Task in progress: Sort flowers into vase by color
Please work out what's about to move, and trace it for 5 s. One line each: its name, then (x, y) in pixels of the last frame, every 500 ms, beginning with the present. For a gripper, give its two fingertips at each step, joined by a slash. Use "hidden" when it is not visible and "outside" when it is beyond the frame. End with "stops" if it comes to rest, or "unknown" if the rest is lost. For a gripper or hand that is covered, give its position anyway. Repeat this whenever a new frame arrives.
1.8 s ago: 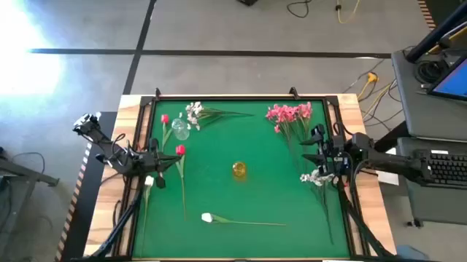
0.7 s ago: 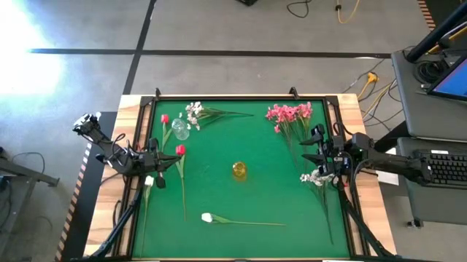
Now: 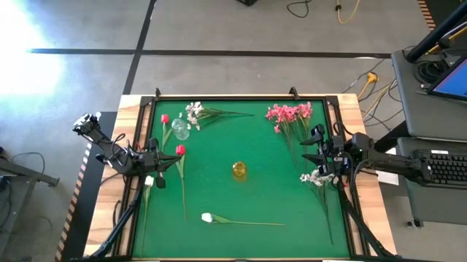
robot's left gripper: (181, 158)/(181, 158) (181, 158)/(181, 158) (181, 158)/(181, 158) (181, 158)/(181, 158) (181, 158)/(181, 158) (181, 158)/(181, 158) (175, 152)/(175, 152) (176, 149)/(176, 149) (183, 173)/(183, 173) (166, 169)/(169, 170) (173, 164)/(181, 166)
robot's right gripper: (297, 156)/(295, 147) (297, 156)/(295, 147) (297, 156)/(295, 147) (297, 156)/(295, 147) (297, 148)/(295, 141) (297, 138)/(295, 131) (286, 137)/(286, 130) stops

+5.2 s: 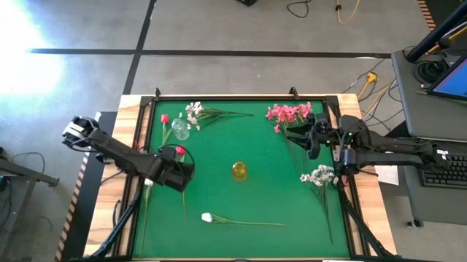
red tulip: (182, 177) (182, 177) (182, 177) (183, 176) (193, 170) (208, 159) (211, 149) (216, 144) (228, 147) (233, 138) (236, 138)
robot's left gripper: (173, 165)/(180, 167) (178, 170)/(185, 171) (181, 170)/(185, 171) (184, 171)/(184, 171) (193, 162)/(193, 162) (215, 172)/(215, 172) (216, 155)/(216, 155) (224, 152)/(224, 152) (232, 151)/(232, 151) (236, 141)/(236, 141) (238, 142)/(238, 143)
robot's right gripper: (285, 137)/(285, 130) (285, 137)/(285, 130) (285, 137)/(285, 130) (285, 137)/(285, 130) (285, 137)/(285, 130) (285, 139)/(285, 132) (285, 155)/(283, 148) stops

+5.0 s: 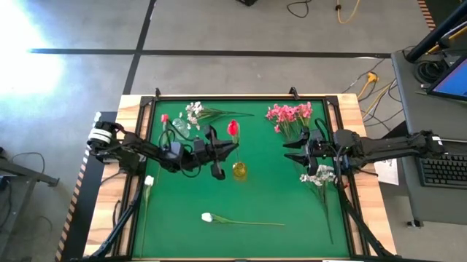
red tulip: (236, 138) (232, 142) (229, 147) (225, 151) stops
robot's left gripper: (238, 142)/(238, 143) (240, 143)/(242, 151) (238, 146)/(241, 158) (224, 144)/(228, 159) (209, 146)/(213, 160) (197, 143)/(200, 158) (193, 149)/(198, 161) (190, 151)/(195, 164) (188, 148)/(193, 160) stops
robot's right gripper: (283, 155)/(282, 147) (283, 155)/(282, 147) (283, 155)/(282, 147) (283, 155)/(282, 147) (282, 152)/(282, 145) (276, 151)/(279, 146) (287, 149)/(294, 145) (281, 148)/(288, 144) (280, 140)/(291, 136) stops

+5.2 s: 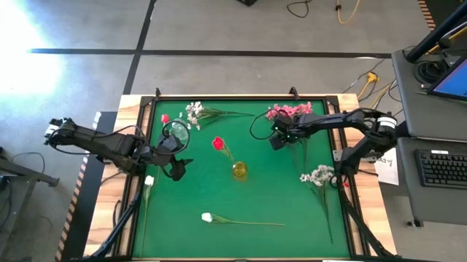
pink flower bunch: (285, 127) (283, 127) (277, 121) (267, 109) (260, 103) (271, 106) (285, 123) (272, 135) (267, 135) (263, 135) (259, 134)
robot's right gripper: (281, 141)/(289, 137) (282, 140)/(287, 138) (282, 137)/(282, 137) (266, 117)/(266, 117) (261, 118)/(261, 118) (265, 122)/(265, 122) (268, 139)/(268, 139) (258, 146)/(258, 146) (253, 144)/(253, 144) stops

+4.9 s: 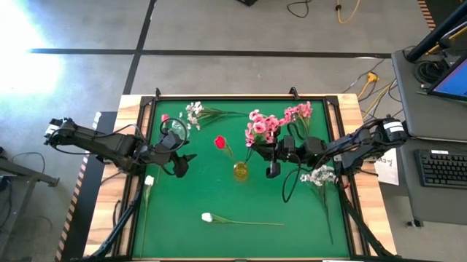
pink flower bunch: (259, 135) (259, 133) (258, 132) (258, 135) (252, 142) (253, 140) (255, 140) stops
robot's left gripper: (189, 143)/(196, 155) (189, 144)/(196, 156) (189, 144)/(196, 155) (189, 143)/(196, 155) (189, 143)/(196, 155) (189, 143)/(196, 154) (181, 151)/(188, 160) (167, 153)/(177, 161) stops
robot's right gripper: (250, 144)/(250, 144) (250, 144)/(250, 144) (249, 144)/(249, 143) (248, 146)/(248, 143) (245, 155)/(246, 146) (250, 155)/(252, 143) (254, 157)/(255, 145) (258, 158)/(259, 148) (266, 161)/(269, 153) (271, 158)/(276, 153) (277, 147)/(284, 144)

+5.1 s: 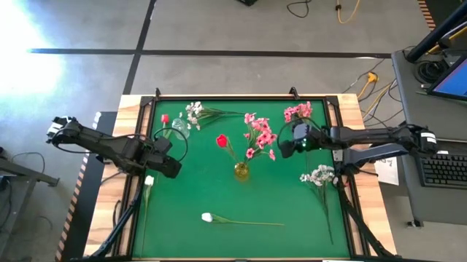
white flower bunch: (321, 190) (321, 190) (321, 190) (321, 190) (321, 190) (321, 190) (321, 190) (320, 192) (317, 192) (309, 162) (300, 124)
robot's left gripper: (166, 155)/(176, 162) (166, 153)/(176, 161) (166, 153)/(176, 161) (166, 153)/(176, 161) (166, 151)/(176, 159) (167, 151)/(176, 159) (167, 151)/(176, 159) (169, 150)/(178, 159) (171, 149)/(180, 159) (188, 144)/(192, 157) (192, 135)/(195, 151)
robot's right gripper: (279, 148)/(286, 145) (290, 148)/(298, 146) (299, 161)/(308, 159) (317, 168)/(327, 164) (316, 179)/(328, 175) (315, 194)/(328, 189) (319, 204)/(331, 200) (316, 204)/(325, 201) (319, 202)/(320, 202) (314, 191)/(315, 191) (294, 140)/(294, 140)

